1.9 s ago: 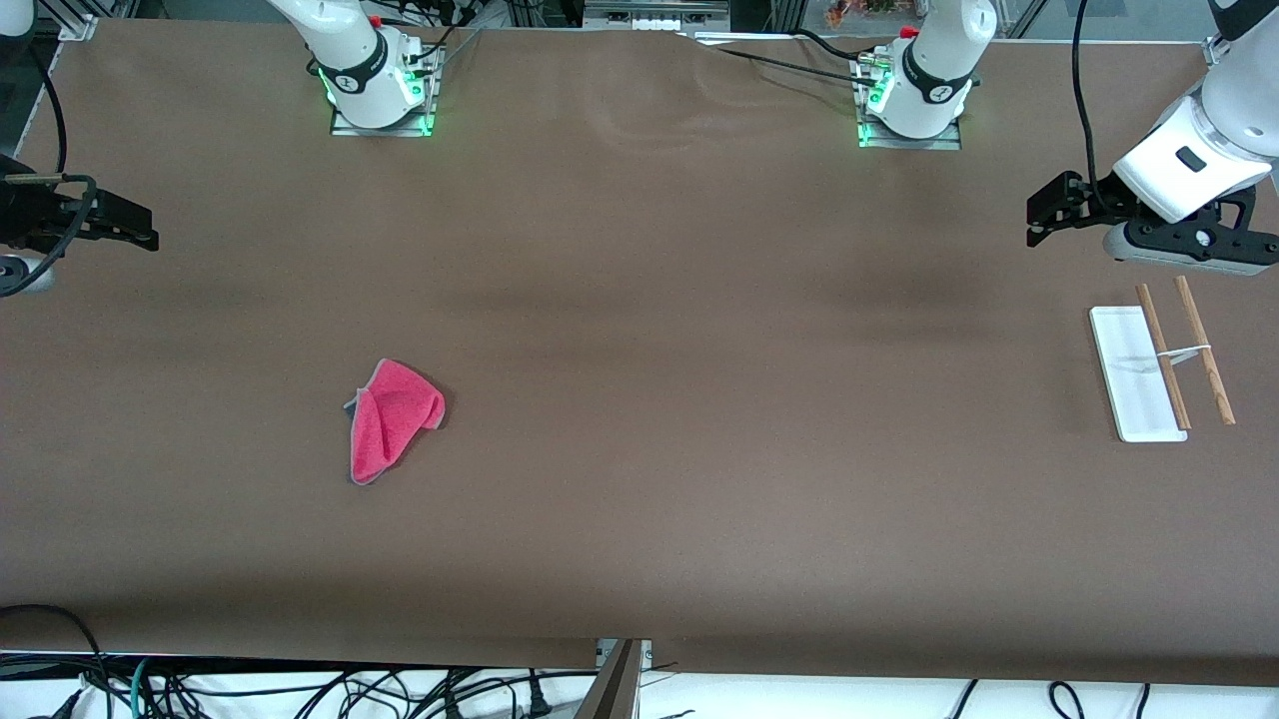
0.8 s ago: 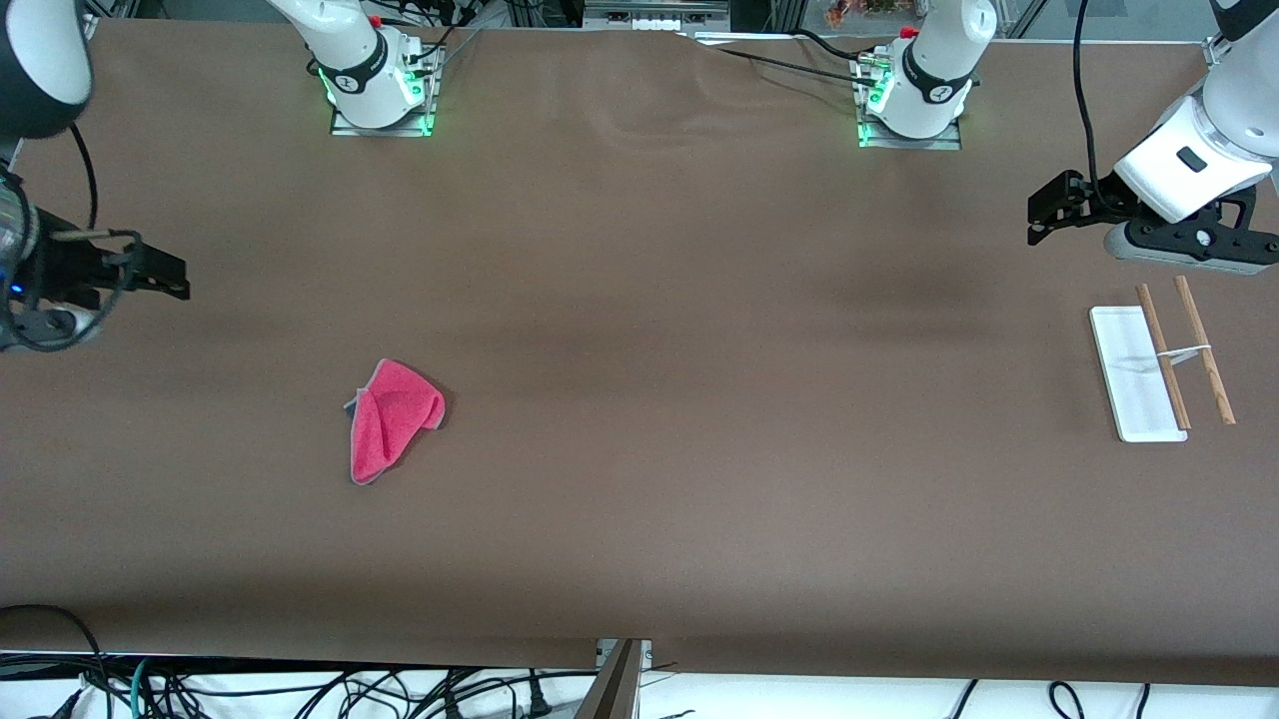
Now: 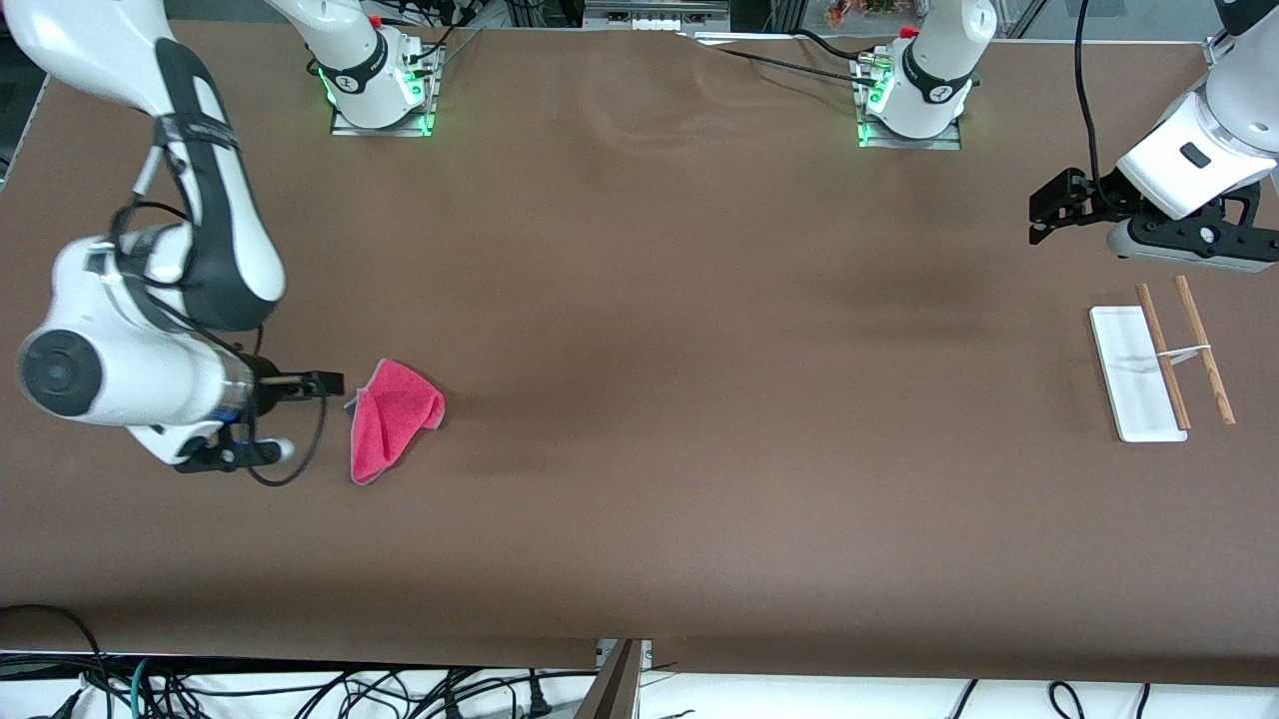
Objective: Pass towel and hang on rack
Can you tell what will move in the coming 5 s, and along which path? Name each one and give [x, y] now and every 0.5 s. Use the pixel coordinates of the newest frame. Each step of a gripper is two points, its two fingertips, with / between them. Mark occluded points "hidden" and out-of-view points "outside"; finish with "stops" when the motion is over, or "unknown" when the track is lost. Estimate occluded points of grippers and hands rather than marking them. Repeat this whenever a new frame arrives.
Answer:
pink and grey towel: [392, 417] [392, 417] [392, 417] [392, 417] [392, 416] [416, 417] [564, 400] [633, 372] [694, 332] [691, 332] [705, 320]
robot's left gripper: [1034, 237]/[1114, 249] [1034, 237]/[1114, 249] [1034, 237]/[1115, 249] [1037, 237]/[1118, 249] [1038, 237]/[1118, 249] [1040, 238]/[1121, 249] [1038, 239]/[1117, 250] [968, 257]/[1033, 272] [887, 293]/[935, 298] [806, 317]/[848, 298] [723, 348]/[754, 311]
robot's right gripper: [275, 394]/[336, 388] [320, 411]/[375, 407] [324, 402]/[377, 400] [350, 399]/[364, 398] [356, 408]/[357, 408] [398, 389]/[399, 388] [517, 351]/[518, 350] [624, 306]/[625, 305] [690, 263]/[691, 262] [701, 263]/[702, 262] [703, 263]/[704, 262]

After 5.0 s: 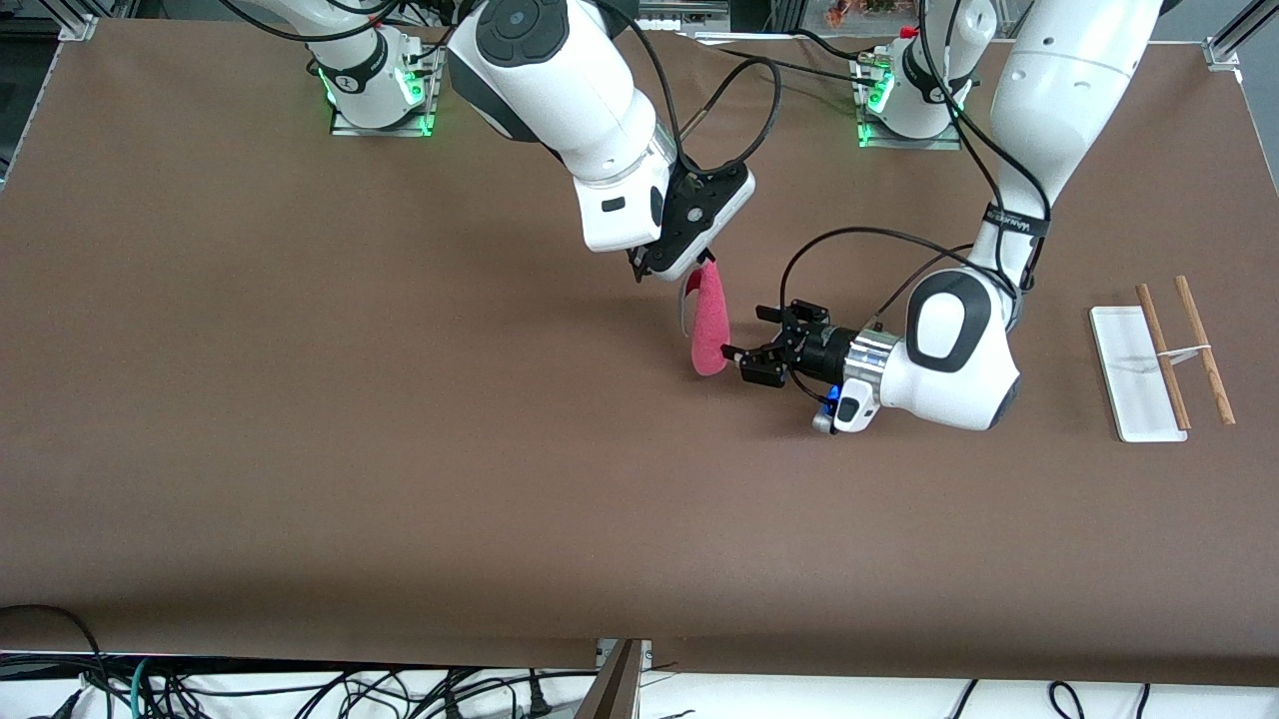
pink and grey towel: [705, 320] [705, 322] [700, 324] [685, 324] [704, 327] [784, 345] [921, 340] [1046, 336] [1134, 351] [1178, 364] [1196, 365]
robot's left gripper: [723, 347]/[755, 310] [707, 374]/[728, 331] [685, 380]/[699, 345] [671, 350]/[672, 349] [696, 349]/[697, 347] [781, 328]/[782, 327] [916, 313]/[918, 313] [1055, 324]/[1057, 324] [1145, 329]/[1147, 329] [1200, 345]/[1201, 345] [1236, 345]/[1238, 346]
robot's right gripper: [703, 263]/[704, 262] [704, 263]/[705, 262] [704, 263]/[705, 262] [704, 263]/[705, 262] [702, 265]/[706, 261] [674, 291]/[713, 249] [544, 334]/[605, 287] [304, 369]/[382, 343] [74, 326]/[163, 323] [39, 274]/[133, 273] [36, 258]/[129, 254]

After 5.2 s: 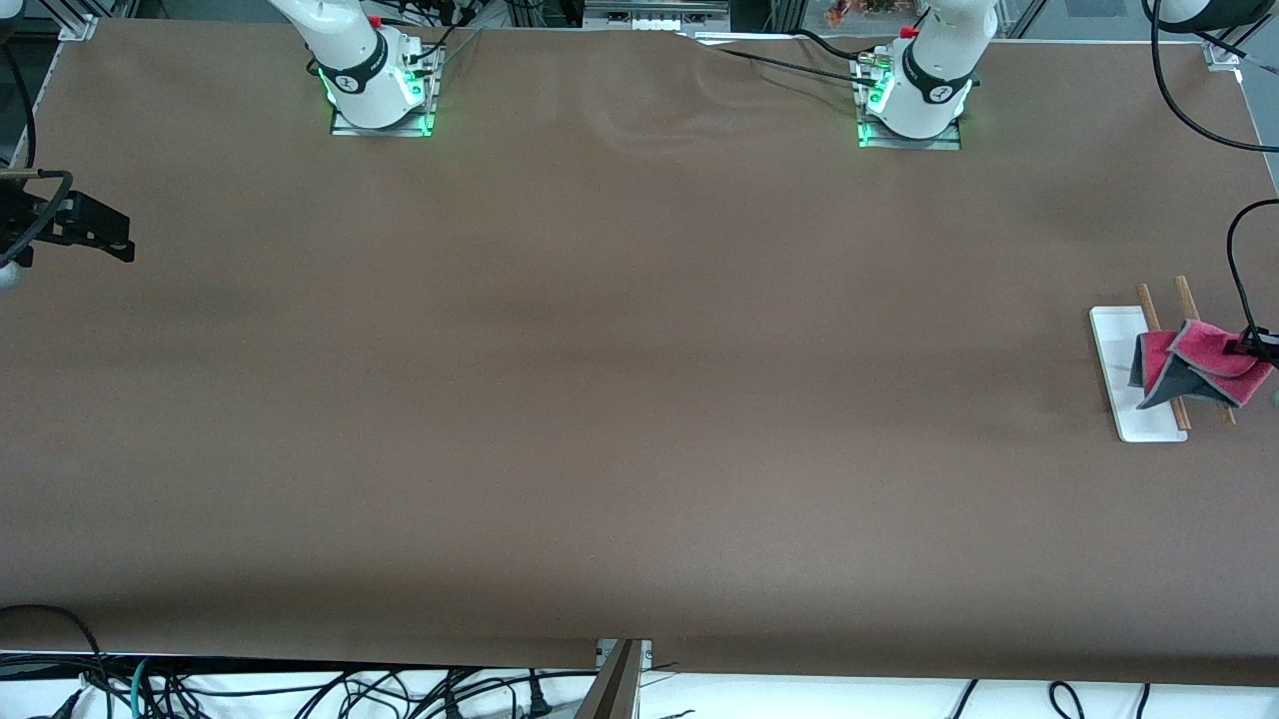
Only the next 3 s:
robot's left gripper: [1229, 347]/[1234, 348] [1221, 344]/[1267, 360] [1221, 343]/outside [1229, 340]/outside [1180, 318]/[1261, 345] [1083, 294]/[1165, 314] [1042, 260]/[1126, 265]
robot's right gripper: [33, 258]/[127, 253] [45, 244]/[136, 239] [56, 230]/[145, 225] [59, 231]/[146, 226] [61, 234]/[148, 228] stops

